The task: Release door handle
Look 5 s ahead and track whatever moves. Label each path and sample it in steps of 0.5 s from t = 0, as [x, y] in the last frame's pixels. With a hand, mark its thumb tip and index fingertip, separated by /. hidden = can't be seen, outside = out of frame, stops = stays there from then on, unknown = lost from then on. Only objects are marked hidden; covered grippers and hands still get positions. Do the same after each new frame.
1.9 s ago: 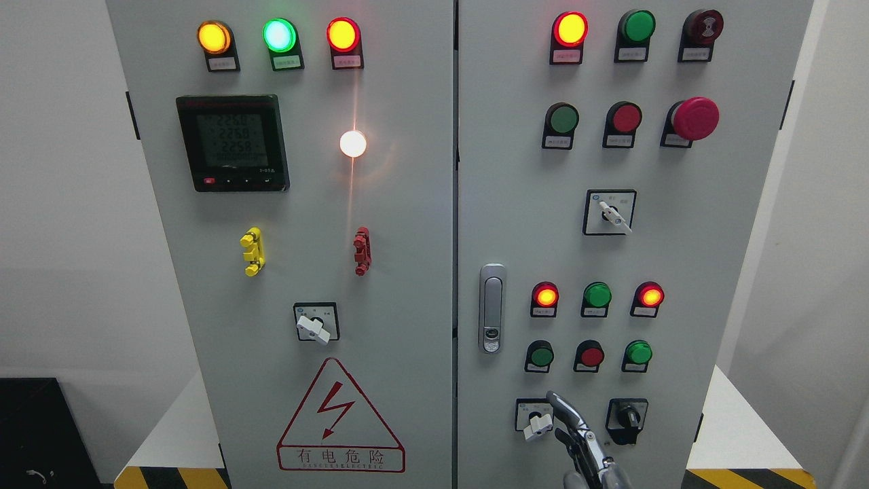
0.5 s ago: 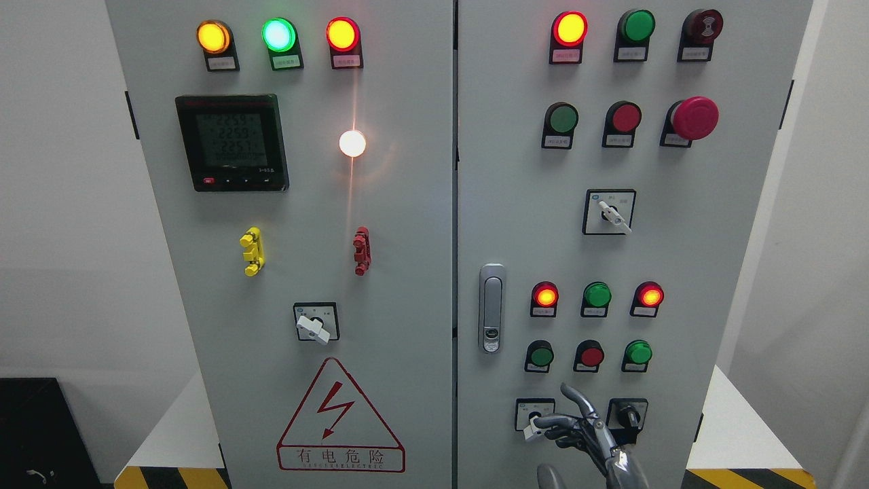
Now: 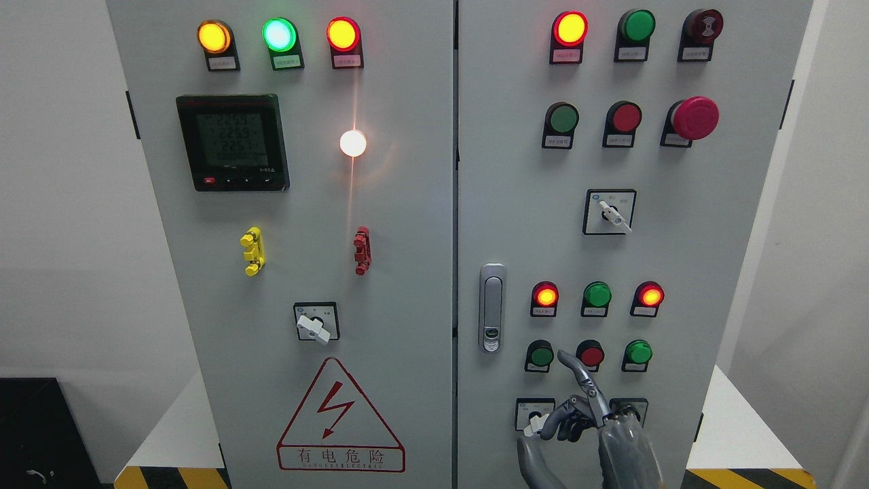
right robot hand: [525, 437]/[561, 355] [507, 428]/[541, 341] [491, 417]/[524, 329] [482, 406]/[516, 324] [468, 408]/[505, 328] [462, 411]/[496, 331] stops

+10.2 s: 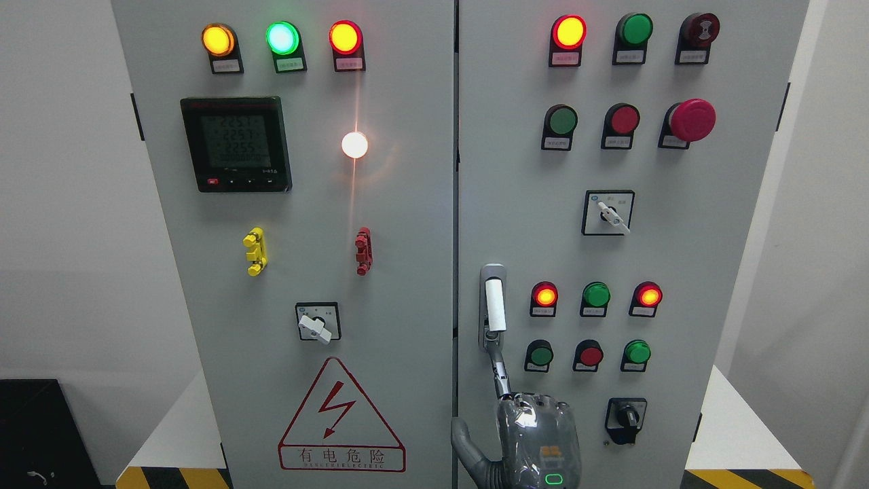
right robot hand: [456, 421]/[490, 338] [458, 421]/[490, 338] [459, 418]/[491, 337] [459, 418]/[492, 337] [459, 415]/[491, 338] [462, 408]/[490, 346] [461, 406]/[490, 352] [460, 404]/[489, 359] [462, 404]/[491, 367] [464, 405]/[494, 376] [463, 405]/[505, 395]

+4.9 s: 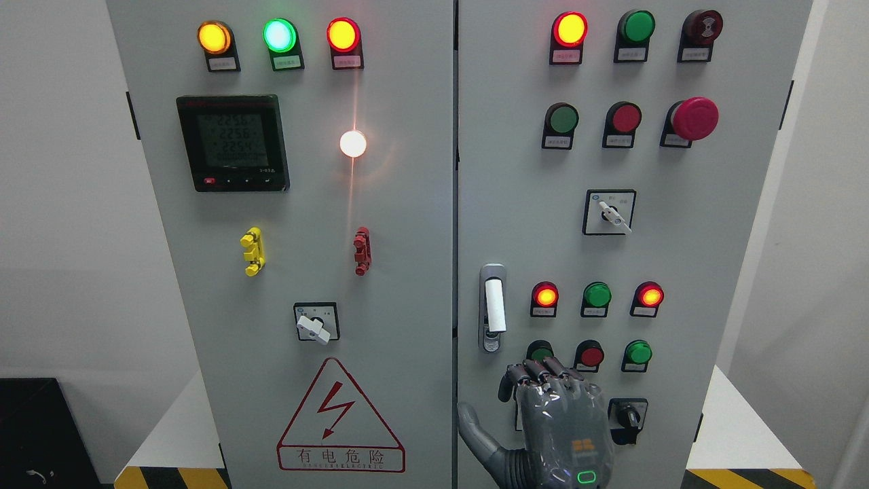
right robot hand: [463, 406]/[504, 397] [464, 397]/[509, 387] [470, 380]/[520, 390] [471, 362]/[521, 379] [470, 349]/[521, 369] [470, 340]/[521, 359] [476, 334]/[524, 356] [477, 332]/[523, 355] stops

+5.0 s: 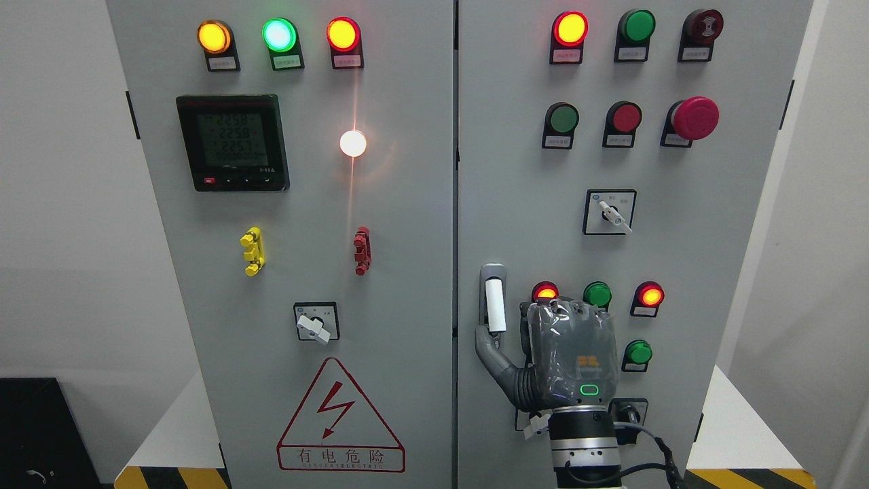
right robot hand: [482, 327]/[525, 353] [482, 327]/[528, 353] [482, 327]/[530, 353] [484, 326]/[530, 353] [485, 325]/[530, 353] [486, 324]/[531, 353] [488, 323]/[532, 353] [490, 323]/[534, 353] [493, 323]/[536, 352] stops

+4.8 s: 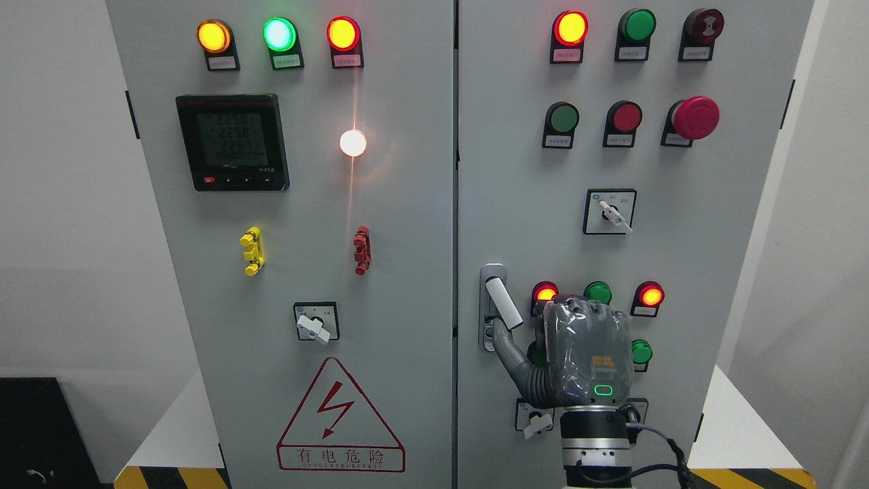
right robot hand: [497, 322]/[540, 350] [501, 321]/[545, 349] [504, 319]/[547, 348] [506, 318]/[549, 347] [509, 317]/[550, 347] [511, 316]/[552, 346] [514, 315]/[554, 345] [516, 314]/[557, 344] stops

